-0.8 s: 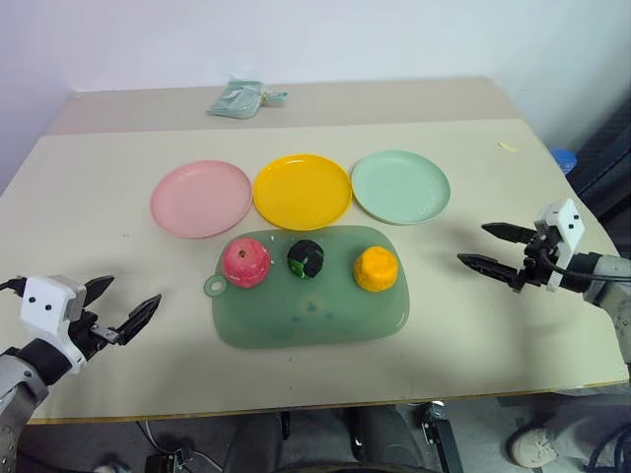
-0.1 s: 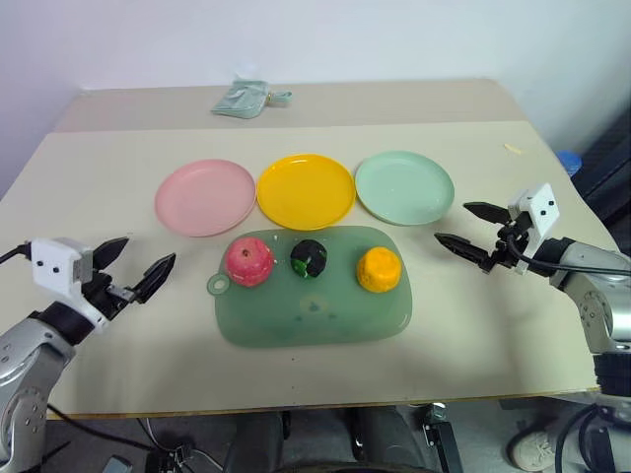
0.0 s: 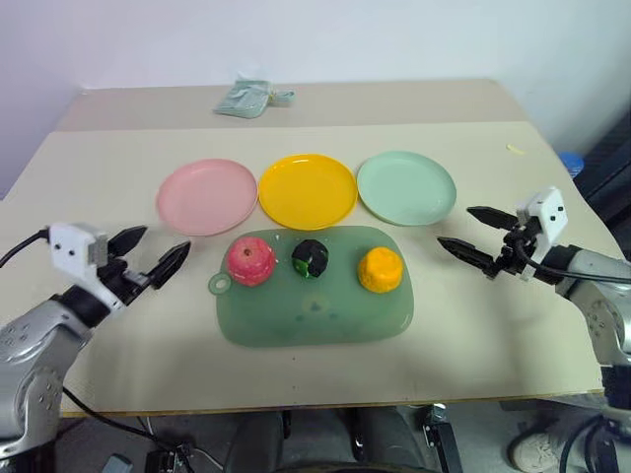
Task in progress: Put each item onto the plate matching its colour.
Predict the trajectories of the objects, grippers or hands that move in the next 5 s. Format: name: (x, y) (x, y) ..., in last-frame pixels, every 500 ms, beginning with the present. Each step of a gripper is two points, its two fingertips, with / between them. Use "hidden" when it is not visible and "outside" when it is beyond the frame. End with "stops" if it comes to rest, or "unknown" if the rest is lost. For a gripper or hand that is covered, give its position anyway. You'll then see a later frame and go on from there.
pink round fruit: (248, 261) (248, 261) (224, 227) (200, 192) stops
dark green fruit: (308, 258) (308, 258) (308, 258) (308, 258) (306, 258) (305, 258) (304, 257) (357, 205) (397, 191) stops
yellow-orange fruit: (378, 269) (378, 269) (378, 269) (378, 269) (378, 269) (378, 269) (378, 269) (378, 267) (378, 266) (367, 256) (340, 232)
pink plate: (204, 197) (204, 197) (198, 191) (192, 184) stops
left gripper: (148, 227)/(191, 241) (244, 236)/(266, 272) (216, 207)/(244, 232) (189, 178)/(221, 191) (194, 195)/(230, 214) (203, 227)/(236, 257) (213, 260)/(242, 300) (233, 261)/(262, 301) (246, 264)/(273, 305) (229, 264)/(260, 302) (182, 263)/(221, 292)
right gripper: (466, 209)/(437, 237) (430, 229)/(406, 266) (406, 231)/(384, 271) (382, 233)/(362, 277) (357, 235)/(341, 274) (328, 239)/(316, 271) (299, 242)/(292, 268) (350, 190)/(342, 212) (383, 207)/(369, 239) (380, 232)/(364, 269) (388, 210)/(369, 243)

